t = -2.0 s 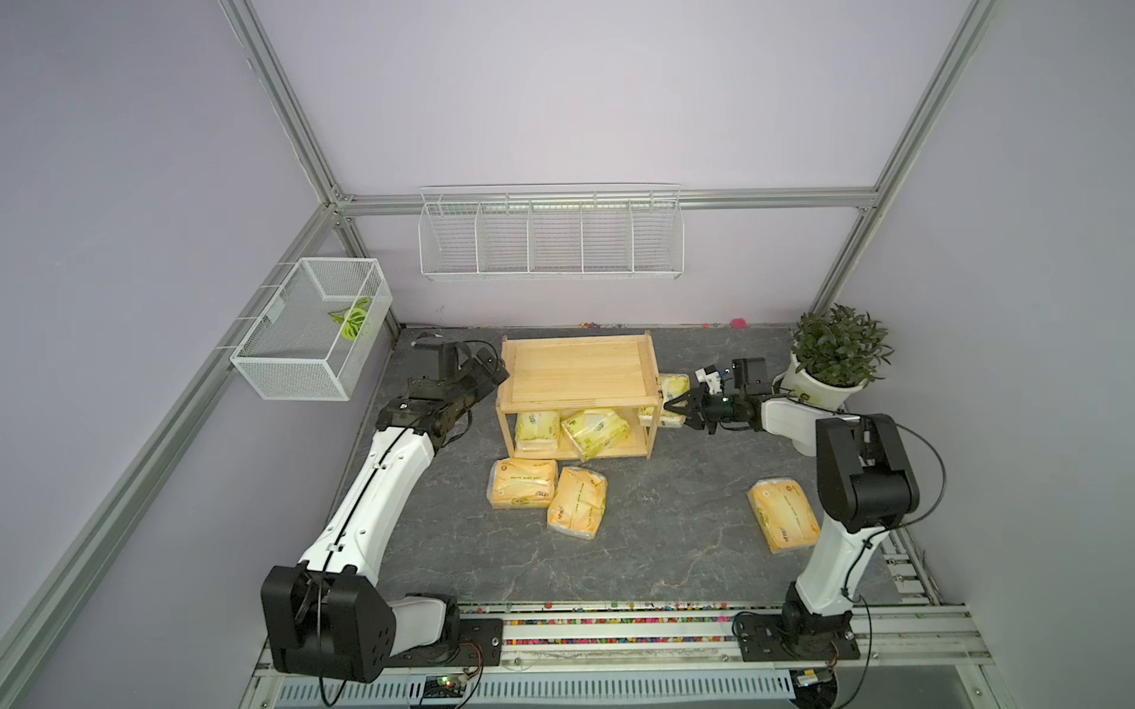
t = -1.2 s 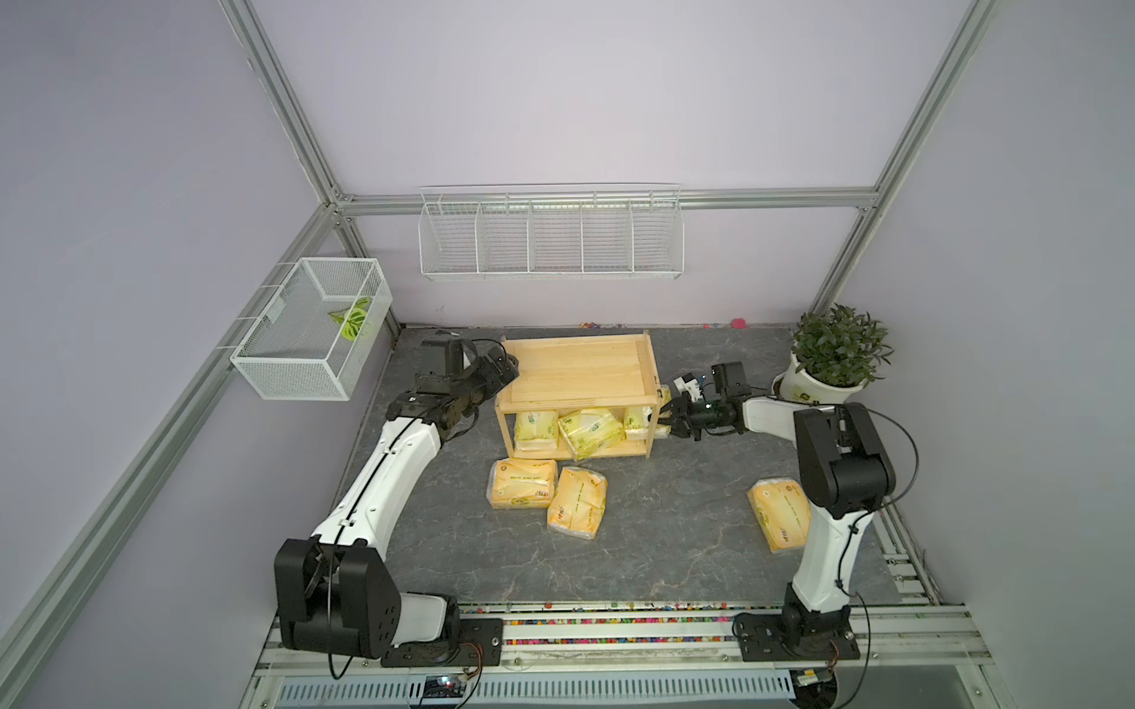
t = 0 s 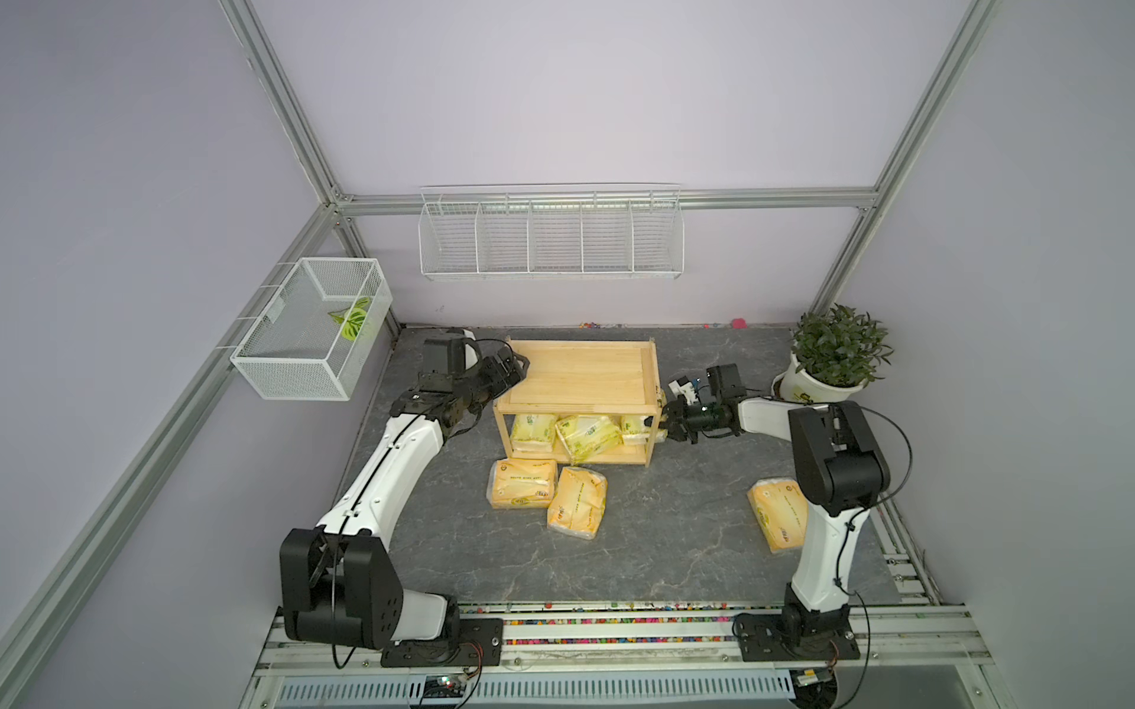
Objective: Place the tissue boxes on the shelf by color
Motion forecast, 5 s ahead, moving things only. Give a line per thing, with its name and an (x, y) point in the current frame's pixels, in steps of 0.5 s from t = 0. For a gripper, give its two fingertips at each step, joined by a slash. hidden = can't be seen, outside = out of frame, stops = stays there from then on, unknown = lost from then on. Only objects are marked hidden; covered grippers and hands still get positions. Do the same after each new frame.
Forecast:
robot's left gripper: (496, 386)/(528, 362) (503, 388)/(534, 364) (500, 388)/(532, 365) (454, 384)/(489, 355) (440, 430)/(470, 396) (446, 434)/(474, 400) (473, 413)/(490, 378) (486, 423)/(496, 386) (502, 428)/(512, 391) stops
robot's right gripper: (645, 423)/(648, 428) (628, 416)/(631, 422) (632, 408)/(643, 425) (647, 411)/(659, 429) (660, 410)/(673, 428) (669, 406)/(681, 426) (662, 401)/(673, 421) (638, 403)/(649, 422) (631, 397)/(642, 415) (629, 397)/(640, 416) (667, 411)/(678, 430)

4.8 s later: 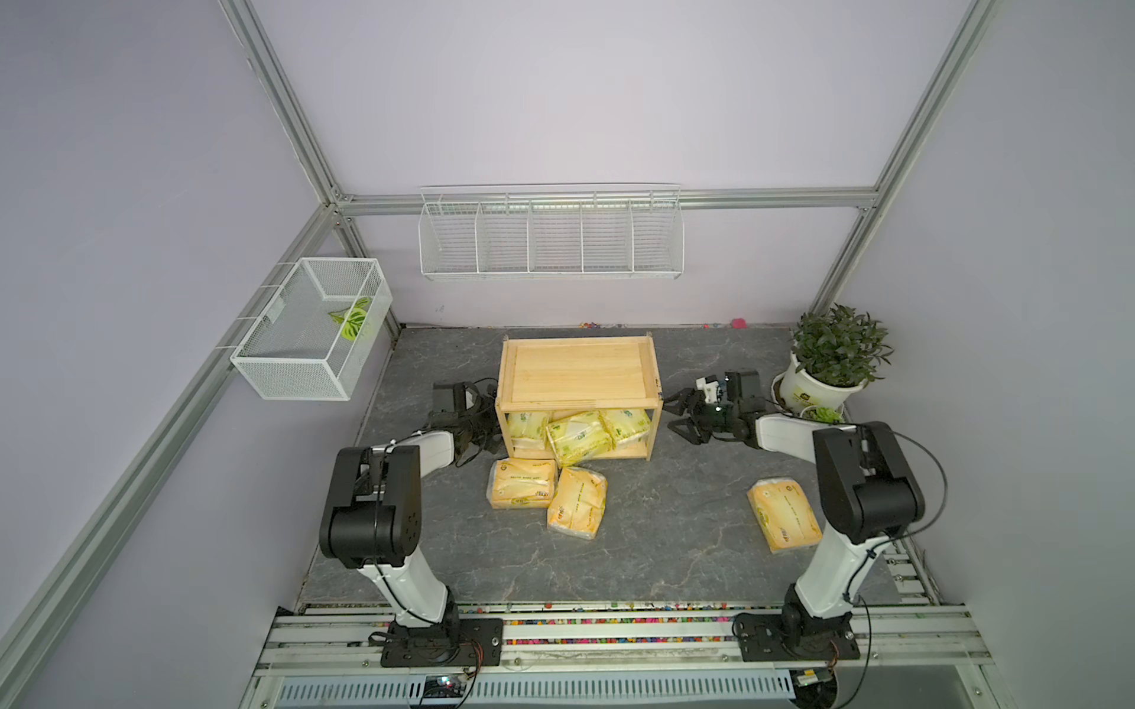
yellow tissue pack: (624, 418) (624, 418) (624, 418) (624, 416) (624, 411) (623, 402) (621, 395) stops
yellow tissue pack: (580, 436) (580, 436) (580, 435) (579, 432) (578, 428) (575, 421) (570, 414) stops
robot's right gripper: (656, 404)/(667, 425) (643, 452)/(659, 466) (597, 457)/(616, 466) (574, 438)/(590, 448) (580, 427)/(596, 437) (581, 413)/(598, 423) (569, 398)/(586, 408) (585, 419)/(603, 425) (693, 397)/(710, 412) (665, 369)/(677, 387) (636, 363)/(647, 380)

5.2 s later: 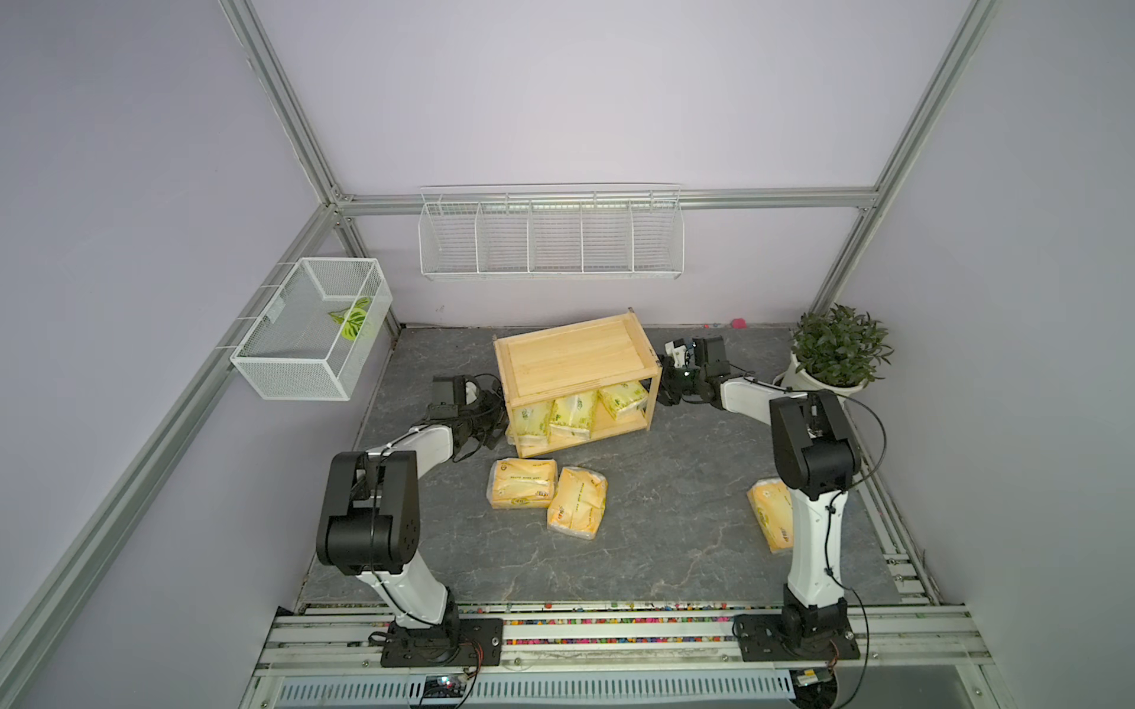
robot's left gripper: (509, 427)/(525, 393) (511, 425)/(527, 392) (512, 425)/(529, 392) (512, 425)/(529, 392) (512, 425)/(529, 392) (514, 425)/(531, 392) (504, 421)/(521, 388) (450, 404)/(469, 368) (484, 473)/(512, 443) (527, 521)/(560, 495) (539, 511)/(569, 486)
robot's right gripper: (630, 372)/(641, 388) (623, 394)/(634, 411) (643, 400)/(656, 417) (637, 380)/(650, 396) (625, 401)/(639, 417) (623, 405)/(637, 421) (653, 393)/(671, 410) (676, 411)/(696, 427) (635, 496)/(662, 508) (602, 508)/(628, 520) (584, 506)/(606, 519)

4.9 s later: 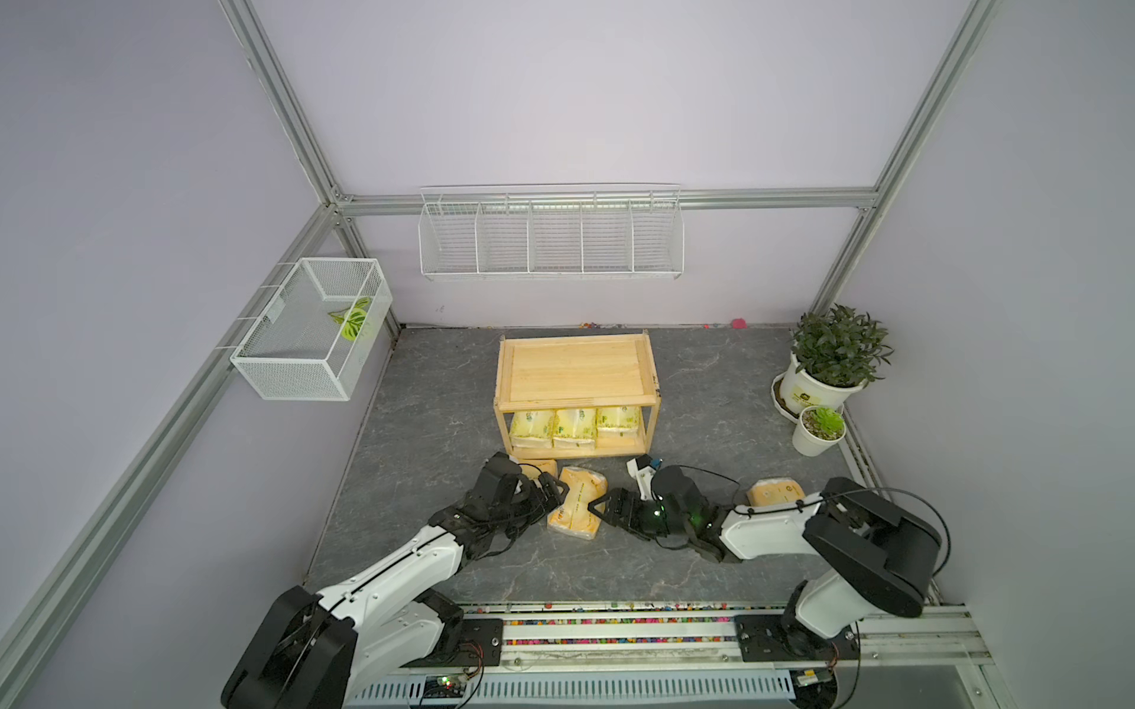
orange tissue pack: (576, 502) (575, 502) (575, 504) (575, 505) (575, 504) (575, 506) (580, 506) (590, 492) (581, 448) (547, 389) (528, 368)
robot's left gripper: (536, 513)/(567, 488) (547, 513)/(577, 489) (547, 514)/(576, 488) (549, 515)/(578, 490) (547, 515)/(577, 490) (550, 518)/(580, 492) (550, 509)/(580, 484) (495, 443)/(526, 414) (453, 401)/(486, 369) (449, 385)/(483, 353) (447, 386)/(482, 354)
robot's right gripper: (589, 507)/(611, 519) (574, 500)/(587, 517) (584, 505)/(593, 523) (595, 508)/(611, 525) (580, 493)/(593, 509) (588, 507)/(595, 517) (598, 520)/(601, 522) (608, 501)/(611, 503) (610, 432)/(613, 434) (564, 373)/(568, 376) (544, 366)/(548, 370)

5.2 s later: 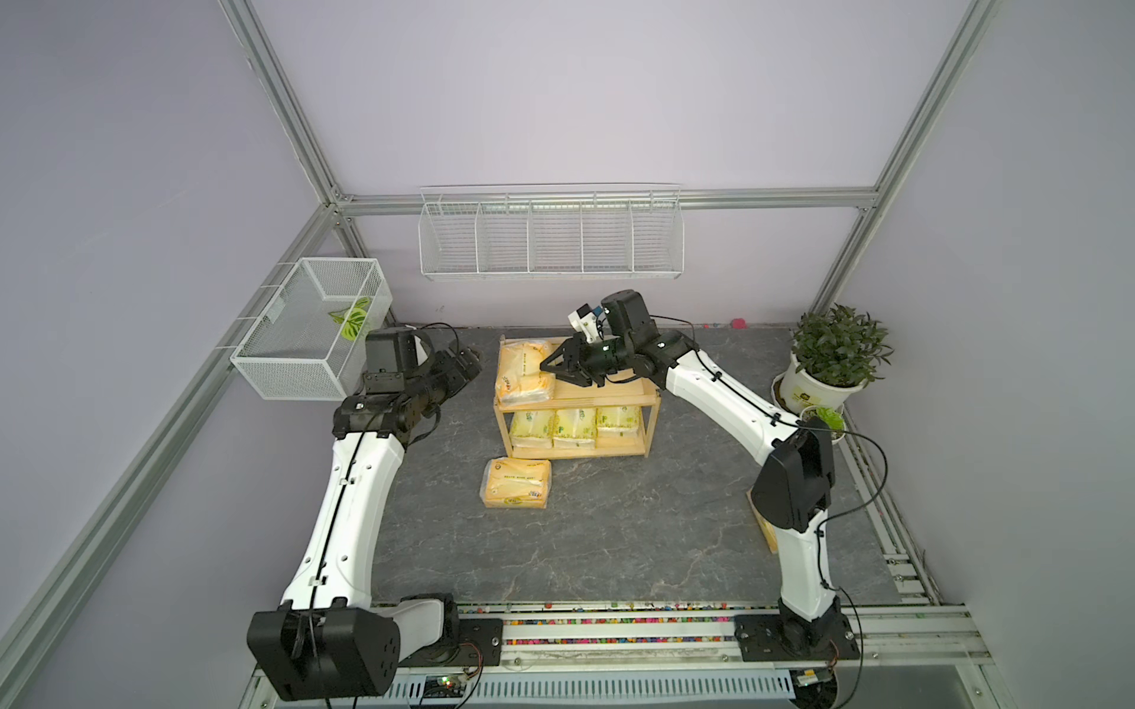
robot's left gripper: (447, 386)/(481, 354) (447, 385)/(481, 354) (448, 384)/(482, 353) (449, 389)/(483, 358) (444, 403)/(478, 371) (443, 472)/(474, 435) (459, 503)/(486, 465) (474, 501)/(497, 467) (489, 494)/(511, 466) (509, 516)/(529, 491) (475, 499)/(507, 467)
robot's right gripper: (541, 366)/(549, 373) (539, 366)/(562, 380) (539, 359)/(563, 371) (525, 363)/(548, 375) (525, 358)/(548, 368) (570, 440)/(593, 439) (609, 500)/(633, 503) (619, 502)/(641, 506) stops

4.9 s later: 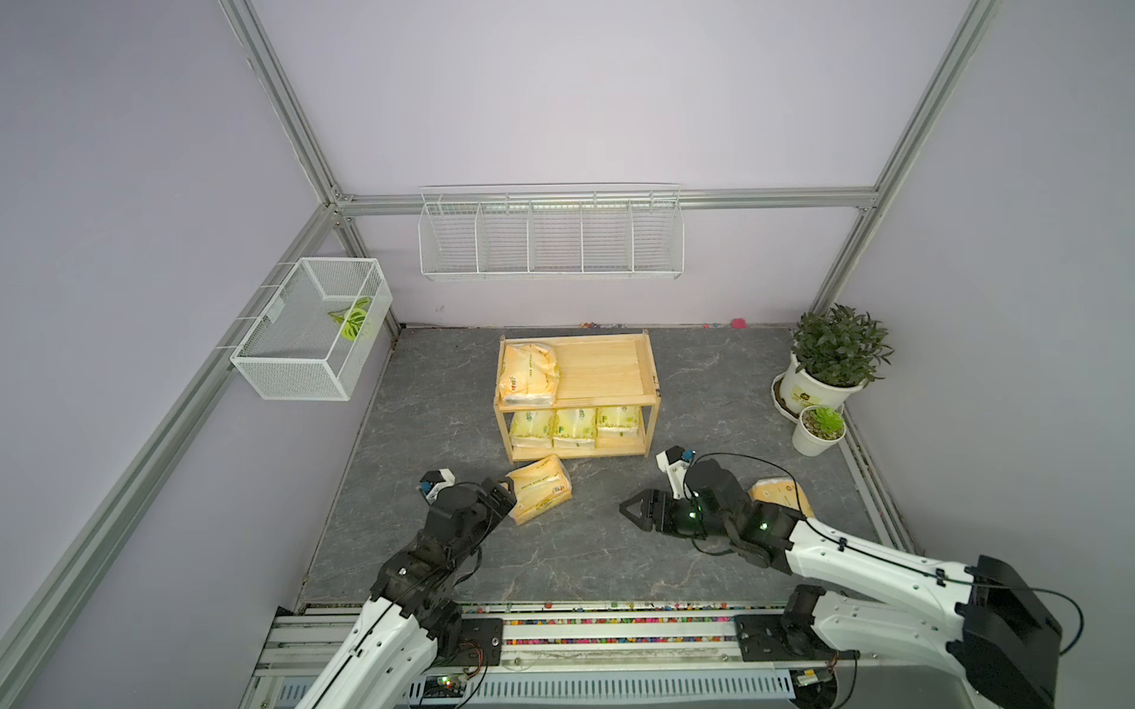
orange tissue pack: (537, 487) (536, 489) (551, 491) (562, 493) (562, 493) (562, 493) (563, 495) (563, 497) (564, 500) (572, 497) (608, 404)
robot's left gripper: (482, 513)/(510, 481) (483, 478)/(521, 455) (511, 482)/(548, 464) (540, 518)/(577, 503) (522, 505)/(560, 487) (537, 503)/(573, 485) (535, 505)/(569, 485) (532, 508)/(567, 488) (512, 467)/(549, 445) (458, 411)/(498, 380) (451, 401)/(492, 370)
robot's right gripper: (620, 508)/(643, 514) (619, 508)/(642, 514) (614, 508)/(638, 515) (603, 511)/(627, 521) (590, 510)/(614, 522) (563, 507)/(582, 519) (564, 509)/(575, 521) (571, 518)/(575, 522) (577, 522)/(579, 524) (591, 521)/(593, 522) (626, 433)/(628, 434)

